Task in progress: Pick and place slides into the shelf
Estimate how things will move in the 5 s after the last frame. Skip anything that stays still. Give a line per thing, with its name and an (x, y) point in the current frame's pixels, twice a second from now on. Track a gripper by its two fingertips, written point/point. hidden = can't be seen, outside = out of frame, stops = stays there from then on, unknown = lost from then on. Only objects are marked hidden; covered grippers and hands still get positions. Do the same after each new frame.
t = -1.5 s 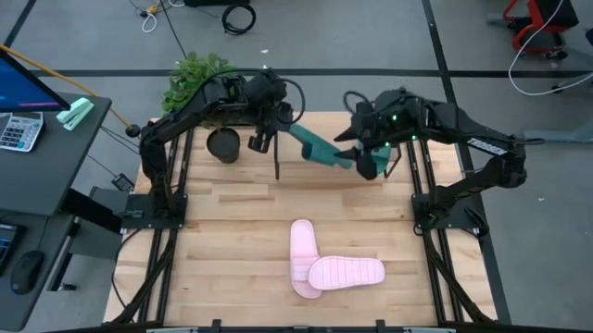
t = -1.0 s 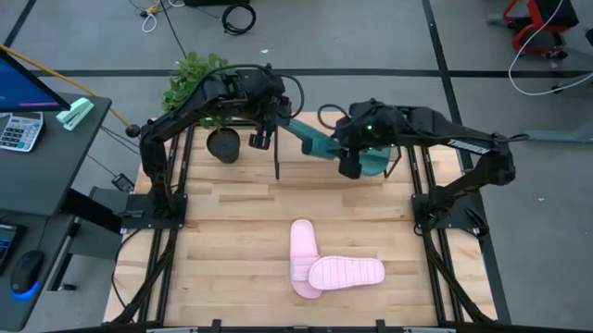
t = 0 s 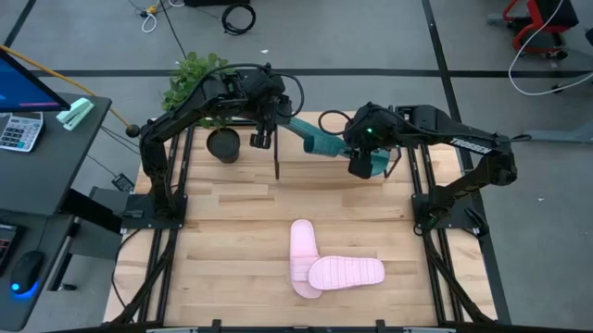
teal slide sandal: (319, 141) (319, 141) (319, 141) (319, 141) (320, 141) (322, 140) (324, 137) (331, 128) (341, 104) (352, 93) (349, 105)
robot's left gripper: (284, 114)/(283, 120) (285, 116)/(284, 122) (285, 116)/(284, 121) (285, 116)/(284, 122) (286, 117)/(284, 123) (286, 117)/(285, 122) (287, 115)/(286, 123) (287, 98)/(285, 123) (274, 66)/(282, 91) (267, 61)/(277, 84) (267, 61)/(277, 84)
robot's right gripper: (344, 153)/(348, 139) (342, 155)/(344, 139) (301, 140)/(305, 121) (289, 131)/(294, 113) (286, 127)/(290, 113) (285, 128)/(288, 117) (287, 123)/(288, 117) (296, 125)/(298, 119) (326, 73)/(330, 70) (340, 60)/(344, 58) (349, 74)/(351, 76)

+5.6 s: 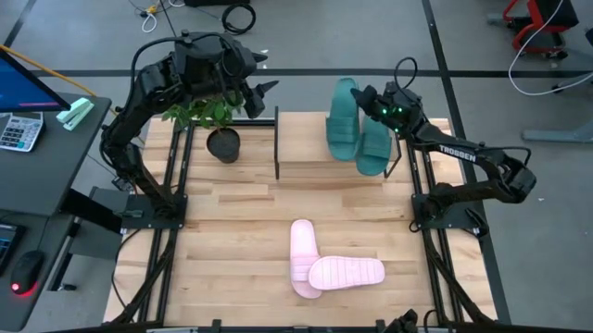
teal slide sandal: (343, 119) (344, 122) (342, 128) (341, 133) (343, 134) (345, 135) stops
robot's right gripper: (350, 89)/(352, 91) (350, 92)/(352, 94) (349, 97)/(351, 99) (345, 103)/(348, 105) (343, 105)/(350, 109) (350, 100)/(361, 101) (339, 122)/(348, 116) (339, 146)/(345, 132) (335, 163)/(339, 150) (323, 173)/(324, 168) (330, 175)/(331, 162)

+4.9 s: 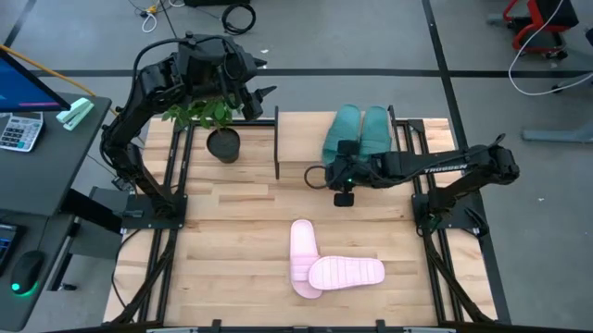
robot's left gripper: (267, 63)/(277, 86) (267, 63)/(277, 86) (267, 63)/(276, 86) (267, 63)/(276, 86) (267, 63)/(276, 87) (267, 63)/(276, 87) (267, 63)/(276, 87) (267, 63)/(276, 86) (266, 67)/(275, 90) (272, 81)/(279, 104) (290, 129)/(294, 150)
robot's right gripper: (327, 177)/(328, 165) (332, 176)/(333, 161) (337, 174)/(338, 165) (340, 173)/(340, 169) (350, 173)/(350, 169) (356, 177)/(356, 173) (354, 181)/(353, 174) (349, 179)/(349, 167) (345, 213)/(343, 201) (371, 254)/(370, 242) (386, 290)/(384, 278)

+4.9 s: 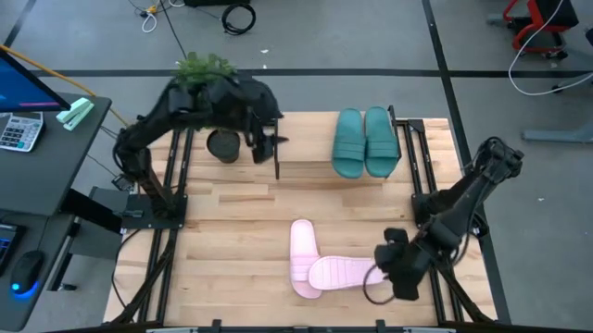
robot's left gripper: (284, 119)/(289, 141) (306, 163)/(310, 184) (305, 176)/(311, 198) (298, 190)/(300, 212) (292, 196)/(291, 219) (295, 196)/(294, 219) (295, 195)/(296, 218) stops
robot's right gripper: (385, 282)/(383, 269) (393, 302)/(388, 289) (378, 305)/(369, 288) (352, 294)/(346, 276) (355, 291)/(351, 275) (360, 290)/(356, 275) (353, 281)/(352, 272) (353, 279)/(353, 278) (360, 271)/(360, 271) (365, 263)/(365, 263) (367, 277)/(368, 267)

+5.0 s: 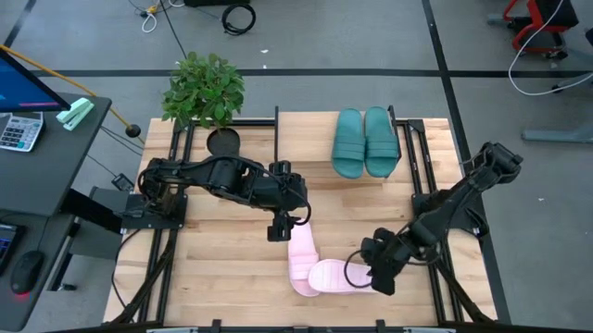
pink slide sandal: (347, 277) (347, 277) (347, 277) (345, 286) (344, 294) (347, 286) (347, 284) (346, 289) (346, 288) (350, 262) (341, 205)
robot's left gripper: (300, 194)/(300, 218) (300, 194)/(300, 218) (300, 194)/(300, 218) (300, 193)/(300, 217) (300, 193)/(300, 217) (301, 191)/(301, 214) (301, 190)/(302, 214) (301, 190)/(302, 214) (297, 190)/(297, 213) (288, 181)/(289, 205) (284, 177)/(286, 201)
robot's right gripper: (367, 277)/(368, 267) (370, 277)/(370, 262) (368, 279)/(366, 265) (363, 281)/(360, 268) (365, 299)/(360, 288) (353, 293)/(350, 279) (336, 262)/(335, 249) (330, 274)/(328, 263) (326, 281)/(325, 279) (335, 251)/(334, 248) (346, 190)/(346, 187)

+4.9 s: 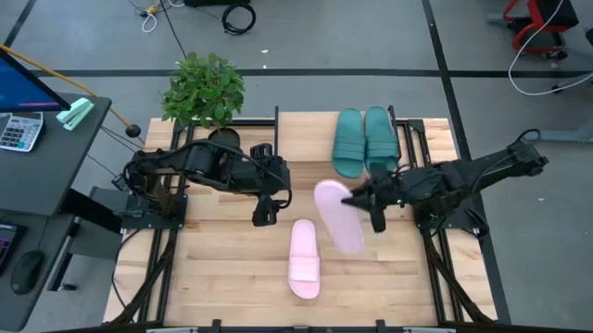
pink slide sandal: (339, 216) (343, 163) (327, 132) (322, 126) (316, 120) (315, 113) (313, 113) (311, 123) (312, 134) (313, 140) (313, 142)
robot's right gripper: (342, 201)/(342, 198) (354, 146)/(355, 143) (335, 129)/(336, 125) (326, 108)/(327, 104) (319, 112)/(319, 108) (319, 116)/(319, 112) (320, 111)/(320, 107) (312, 132)/(311, 128) (313, 151)/(312, 148) (321, 166)/(318, 158) (325, 167)/(321, 156)

